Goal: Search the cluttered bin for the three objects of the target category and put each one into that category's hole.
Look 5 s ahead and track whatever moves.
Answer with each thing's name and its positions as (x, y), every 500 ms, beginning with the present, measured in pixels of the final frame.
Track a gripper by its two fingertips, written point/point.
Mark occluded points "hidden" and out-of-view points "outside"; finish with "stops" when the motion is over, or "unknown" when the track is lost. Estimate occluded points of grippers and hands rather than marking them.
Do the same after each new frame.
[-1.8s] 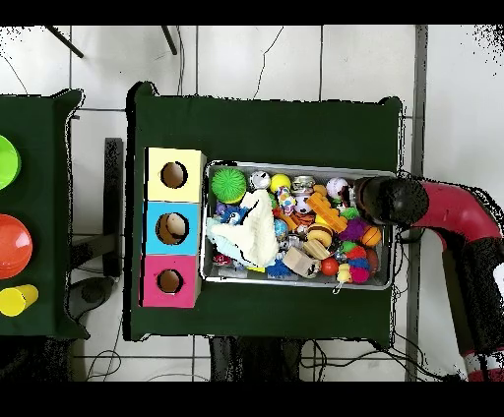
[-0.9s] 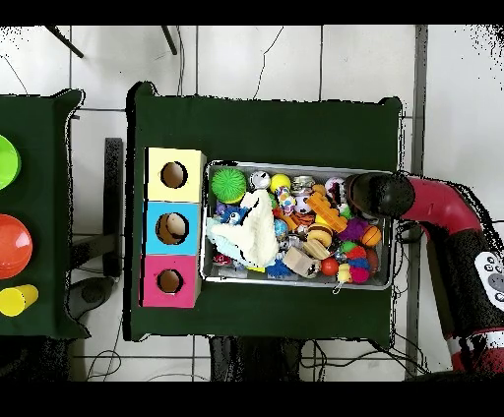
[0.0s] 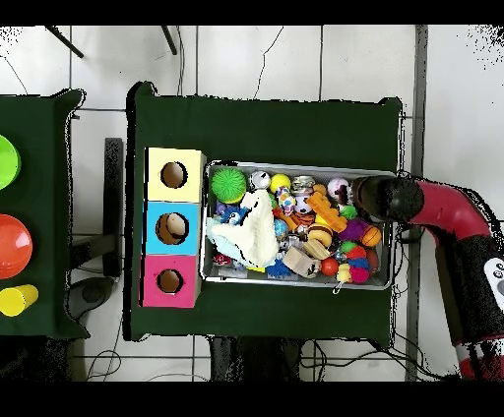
gripper: (344, 191)/(358, 188) (358, 200)/(372, 198) (361, 203)/(375, 201) (357, 203)/(372, 201) (347, 207)/(361, 204) (345, 208)/(359, 204) (345, 207)/(359, 204) (345, 200)/(358, 197) (348, 198)/(355, 197) (355, 196)/(355, 196) (355, 195)/(355, 195)

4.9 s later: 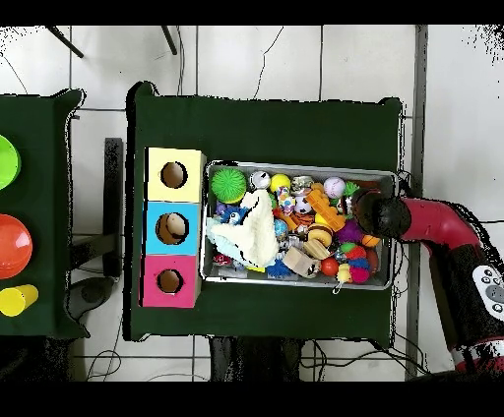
green spiky ball: (346, 199) (346, 199) (346, 200) (346, 202) (345, 204) (344, 206) (342, 206) (341, 207) stops
gripper: (354, 195)/(354, 195) (355, 196)/(355, 196) (356, 197)/(356, 197) (353, 201)/(353, 201) (349, 203)/(349, 203) (347, 206)/(347, 206) (344, 207)/(344, 207) (345, 207)/(345, 207) (348, 210)/(348, 210) stops

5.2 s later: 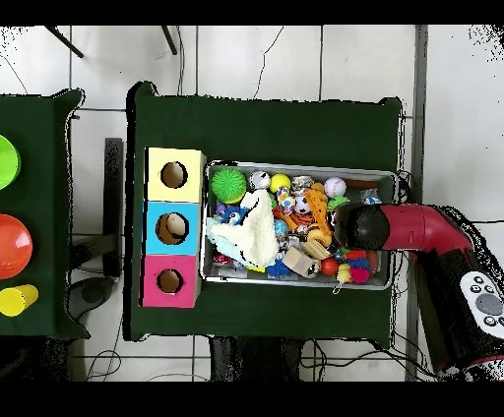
green spiky ball: (342, 212) (342, 212) (342, 212) (342, 212) (342, 212) (343, 212) (347, 211) (361, 210) (373, 206) (363, 196) (324, 191)
gripper: (345, 213)/(345, 213) (345, 213)/(345, 213) (345, 213)/(345, 213) (345, 213)/(345, 213) (345, 213)/(345, 213) (347, 212)/(347, 212) (353, 214)/(353, 214) (371, 210)/(371, 210) (387, 202)/(387, 202) (368, 191)/(368, 191) (334, 183)/(334, 183)

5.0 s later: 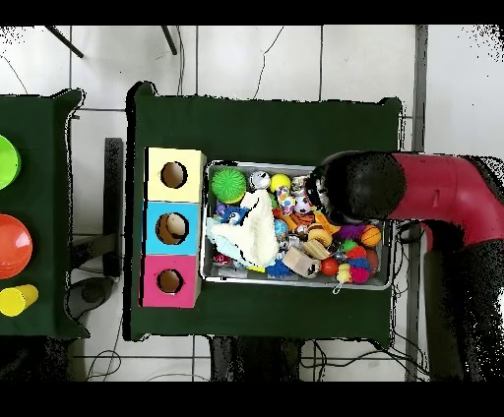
green spiky ball: (324, 191) (305, 193) (304, 193) (308, 194) (310, 195) (309, 198) (307, 203) (305, 206) (301, 211) (302, 213) (302, 220)
gripper: (334, 183)/(334, 183) (314, 185)/(314, 185) (314, 181)/(314, 181) (318, 180)/(318, 180) (322, 182)/(322, 182) (321, 184)/(321, 184) (316, 192)/(316, 192) (315, 192)/(315, 192) (307, 201)/(313, 199) (302, 203)/(320, 197) (301, 202)/(319, 197)

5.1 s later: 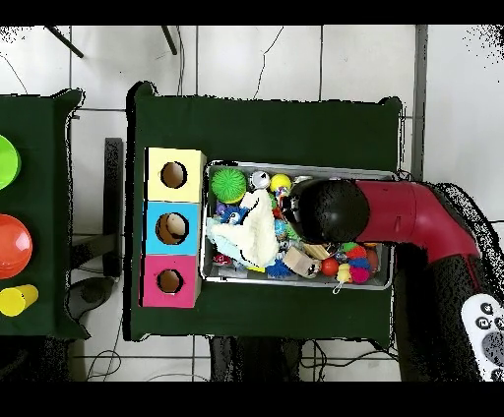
gripper: (301, 202)/(319, 196) (311, 203)/(329, 198) (324, 205)/(341, 201) (338, 202)/(355, 199) (347, 198)/(364, 196) (353, 193)/(369, 191) (358, 187)/(375, 185) (363, 188)/(379, 187) (364, 185)/(381, 183) (364, 173)/(381, 171) (366, 163)/(383, 161)

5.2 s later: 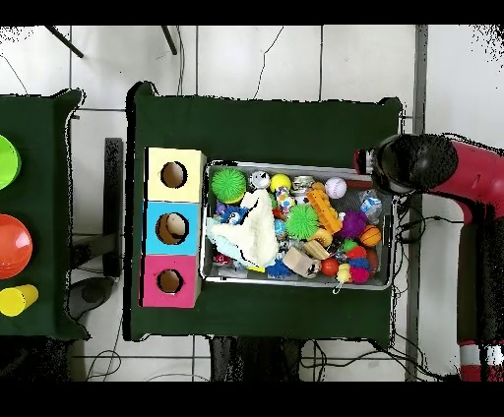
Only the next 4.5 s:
gripper: (364, 158)/(381, 156) (354, 161)/(370, 159) (352, 163)/(367, 161) (352, 163)/(368, 161) (351, 162)/(366, 161) (344, 160)/(358, 160) (352, 157)/(366, 156) (374, 150)/(389, 150) (384, 158)/(400, 157) (378, 173)/(393, 173)

